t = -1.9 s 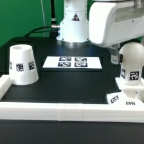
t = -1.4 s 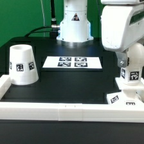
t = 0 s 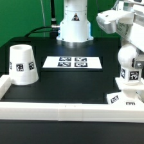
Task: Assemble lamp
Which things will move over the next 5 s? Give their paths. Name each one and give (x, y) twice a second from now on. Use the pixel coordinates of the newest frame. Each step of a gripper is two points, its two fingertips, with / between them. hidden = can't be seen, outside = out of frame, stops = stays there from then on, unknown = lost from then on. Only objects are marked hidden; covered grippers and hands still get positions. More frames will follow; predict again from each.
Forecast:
gripper: (137, 66)/(127, 58) (132, 66)/(128, 58) (125, 66)/(134, 58) (122, 65)/(138, 59) (118, 64)/(143, 61) (118, 62)/outside (119, 60)/outside (124, 59)/(143, 65) (123, 59)/outside (119, 61)/outside (119, 63)/outside

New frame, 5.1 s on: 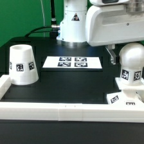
white lamp bulb: (132, 63) (132, 63) (132, 63) (132, 63) (132, 63) (131, 63) (129, 63) (128, 63) (124, 61) (121, 59) (118, 57)
white lamp base: (129, 95) (129, 95) (129, 95) (129, 95) (129, 95) (128, 95) (126, 95) (124, 94) (121, 93) (117, 92) (115, 90)
gripper: (120, 63)/outside (122, 65)/outside (129, 66)/(139, 57) (139, 66)/(134, 56) (141, 67)/(126, 57) (138, 67)/(124, 59) (131, 67)/(124, 58) (124, 66)/(128, 58) (120, 64)/(134, 58) (117, 61)/(139, 57) (113, 61)/(141, 58)

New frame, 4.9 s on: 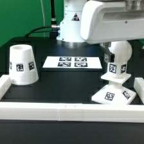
white lamp shade: (23, 65) (23, 65) (23, 65) (23, 65) (23, 65) (23, 65) (23, 65) (23, 65) (23, 65) (24, 65) (26, 63)
gripper: (113, 61)/(141, 58) (106, 42)/(133, 39) (94, 37)/(120, 34) (77, 40)/(101, 38) (54, 46)/(77, 43) (51, 45)/(73, 42) (34, 38)/(55, 35) (28, 43)/(48, 39) (25, 49)/(45, 45) (26, 55)/(43, 51) (33, 54)/(36, 53)

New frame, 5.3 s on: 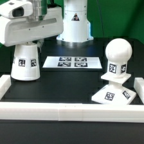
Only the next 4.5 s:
white lamp shade: (26, 62) (46, 58) (71, 42) (75, 39) (96, 23) (116, 16) (119, 39) (118, 50) (113, 52) (99, 55)
white lamp base: (115, 90) (115, 90) (115, 90) (115, 90) (115, 90) (115, 90) (115, 90) (114, 90) (109, 89) (97, 88)
gripper: (34, 53)/(35, 53) (58, 46)/(59, 46) (82, 29)/(84, 29) (82, 31)/(84, 30) (108, 9)/(109, 9) (133, 4)/(134, 4) (133, 27)/(135, 26) (131, 37)/(133, 37) (129, 38)/(131, 38) (111, 36)/(133, 29)

